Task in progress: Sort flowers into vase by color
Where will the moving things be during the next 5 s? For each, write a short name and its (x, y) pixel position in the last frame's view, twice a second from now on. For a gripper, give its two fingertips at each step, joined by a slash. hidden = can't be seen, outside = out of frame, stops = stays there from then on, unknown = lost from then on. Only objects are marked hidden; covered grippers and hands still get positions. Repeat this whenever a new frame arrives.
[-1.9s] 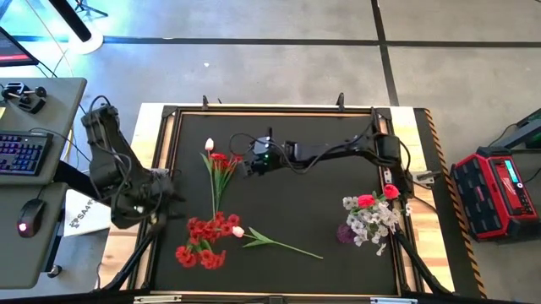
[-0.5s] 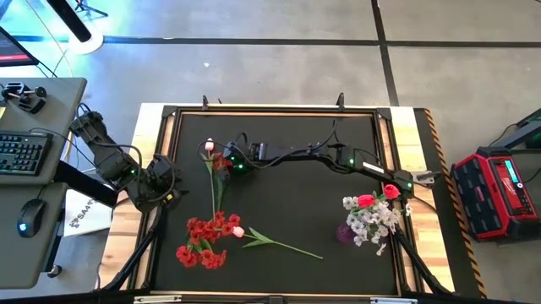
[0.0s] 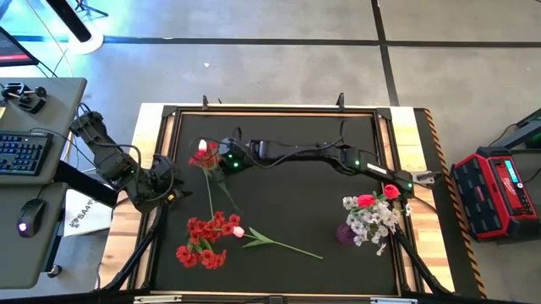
red flower bunch: (211, 171) (205, 149) (198, 128) (190, 140) (183, 151) (173, 171) (167, 188) (167, 194) (175, 206) (180, 211) (181, 211)
left gripper: (185, 182)/(192, 194) (193, 171)/(201, 180) (199, 152)/(205, 163) (197, 159)/(202, 167) (195, 167)/(198, 171) (187, 186)/(189, 189) (175, 205)/(178, 208) (176, 208)/(178, 210) (179, 215)/(181, 219) stops
right gripper: (216, 172)/(217, 176) (211, 150)/(213, 154) (205, 130)/(207, 133) (212, 130)/(212, 136) (219, 129)/(217, 138) (238, 135)/(235, 146) (245, 147)/(239, 157) (246, 147)/(240, 156) (247, 149)/(240, 160) (258, 162)/(251, 172) (265, 183)/(258, 193)

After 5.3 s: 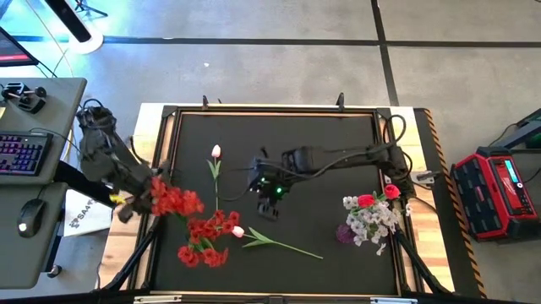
red flower bunch: (178, 205) (182, 217) (183, 221) (183, 225) stops
pink tulip: (272, 241) (272, 241) (272, 241) (272, 241) (272, 241) (273, 239) (275, 227) (237, 188) (215, 159) (211, 154) (199, 156)
left gripper: (179, 209)/(176, 213) (183, 208)/(165, 225) (180, 198)/(160, 218) (178, 189)/(156, 211) (182, 146)/(178, 164) (186, 150)/(187, 170) (186, 148)/(187, 165) (186, 145)/(188, 162) (196, 149)/(200, 168) (209, 154)/(217, 168) (205, 163)/(211, 170)
right gripper: (268, 201)/(261, 212) (269, 212)/(262, 224) (270, 222)/(264, 234) (270, 232)/(266, 245) (270, 237)/(267, 245) (269, 237)/(267, 241) (270, 225)/(269, 229) (236, 187)/(235, 191) (216, 160)/(216, 163) (212, 156)/(212, 159) (218, 149)/(216, 156)

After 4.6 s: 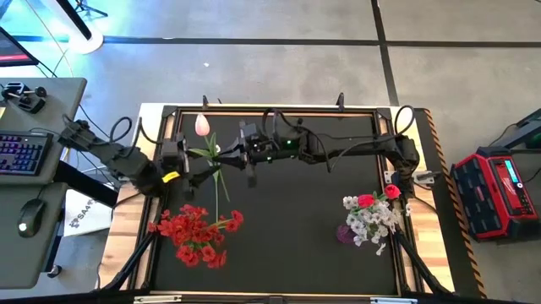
pink tulip: (211, 155) (197, 157) (180, 169) (168, 187) (171, 188) (174, 190) (171, 189) (173, 194) (173, 204) (168, 214) (166, 219)
left gripper: (211, 155)/(221, 167) (204, 165)/(209, 171) (189, 182)/(191, 185) (174, 200)/(176, 202) (177, 201)/(178, 204) (180, 202)/(181, 205) (178, 202)/(180, 205) (180, 204)/(180, 207) (181, 212)/(178, 216) (181, 216)/(171, 226) (182, 215)/(164, 231)
right gripper: (212, 156)/(212, 160) (219, 147)/(217, 155) (233, 138)/(229, 149) (249, 133)/(243, 144) (250, 133)/(243, 144) (251, 133)/(244, 144) (251, 135)/(244, 146) (252, 138)/(245, 148) (251, 146)/(244, 157) (246, 155)/(238, 165) (241, 159)/(233, 168)

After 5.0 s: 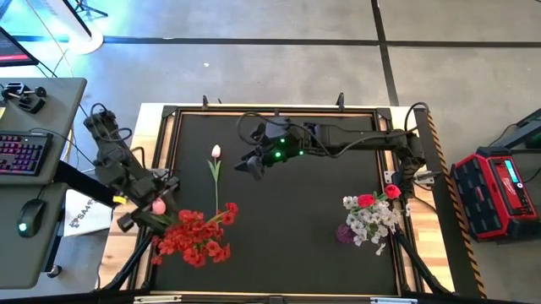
pink tulip: (216, 177) (216, 177) (216, 177) (216, 177) (216, 177) (216, 177) (218, 176) (218, 163) (207, 170) (194, 182) (190, 190)
left gripper: (182, 215)/(164, 231) (187, 167)/(180, 181) (194, 156)/(198, 165) (203, 160)/(201, 166) (212, 165)/(205, 168) (221, 169)/(209, 170) (221, 168)/(217, 169) (220, 160)/(217, 162) (209, 169)/(206, 172) (195, 183)/(192, 186) (192, 191)/(189, 195)
right gripper: (241, 159)/(233, 168) (243, 155)/(237, 163) (245, 151)/(238, 159) (257, 145)/(250, 153) (268, 139)/(263, 147) (280, 133)/(275, 141) (282, 131)/(277, 139) (278, 130)/(273, 137) (272, 140)/(267, 147) (267, 154)/(261, 160) (265, 156)/(259, 162)

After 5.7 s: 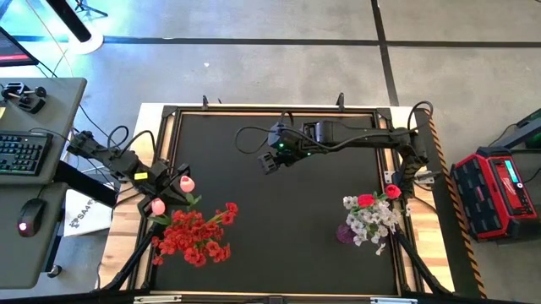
red flower bunch: (183, 236) (183, 236) (183, 236) (183, 236) (183, 238) (197, 255) (214, 276) (225, 291) stops
red flower bunch: (209, 236) (209, 236) (209, 236) (209, 236) (209, 236) (215, 255) (222, 277) (227, 292) stops
pink tulip: (189, 200) (183, 190) (180, 188) (183, 192) (189, 205) (201, 216) (214, 227) (223, 235) stops
green glass vase: (205, 244) (205, 244) (205, 244) (205, 244) (205, 244) (208, 250) (211, 258) (213, 263) stops
left gripper: (191, 201)/(188, 204) (186, 193)/(184, 197) (183, 190)/(181, 194) (186, 193)/(183, 197) (191, 206)/(188, 210) (197, 212)/(193, 216) (204, 215)/(199, 219) (213, 227)/(199, 231) (220, 254)/(203, 267) (230, 271)/(208, 283) (230, 276)/(207, 286)
right gripper: (264, 155)/(258, 160) (264, 155)/(258, 160) (264, 155)/(258, 160) (265, 155)/(259, 160) (265, 157)/(259, 162) (266, 152)/(260, 157) (267, 146)/(261, 151) (268, 144)/(262, 149) (272, 153)/(267, 158) (277, 167)/(272, 173) (285, 185)/(281, 193)

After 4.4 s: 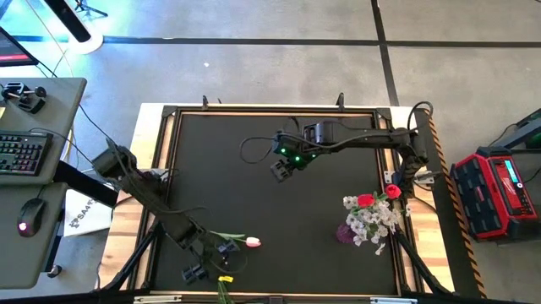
red flower bunch: (224, 291) (224, 291) (224, 291) (224, 291) (223, 291) (223, 291) (224, 290) (229, 289) (238, 288) (241, 264) (239, 225)
red flower bunch: (226, 292) (226, 292) (226, 292) (226, 292) (226, 292) (226, 292) (226, 292) (232, 291) (244, 291) (254, 268) (262, 230)
green glass vase: (214, 263) (214, 263) (214, 263) (214, 263) (214, 263) (214, 263) (214, 262) (215, 256) (213, 246) (211, 236) (210, 226)
left gripper: (230, 271)/(208, 283) (230, 274)/(208, 285) (228, 282)/(206, 289) (227, 283)/(207, 289) (226, 283)/(208, 289) (223, 284)/(212, 288) (221, 283)/(215, 286) (224, 278)/(217, 281) (227, 268)/(220, 271) (223, 245)/(218, 251) (215, 215)/(212, 222)
right gripper: (276, 165)/(271, 170) (281, 180)/(277, 187) (295, 201)/(296, 211) (301, 207)/(305, 217) (307, 213)/(314, 223) stops

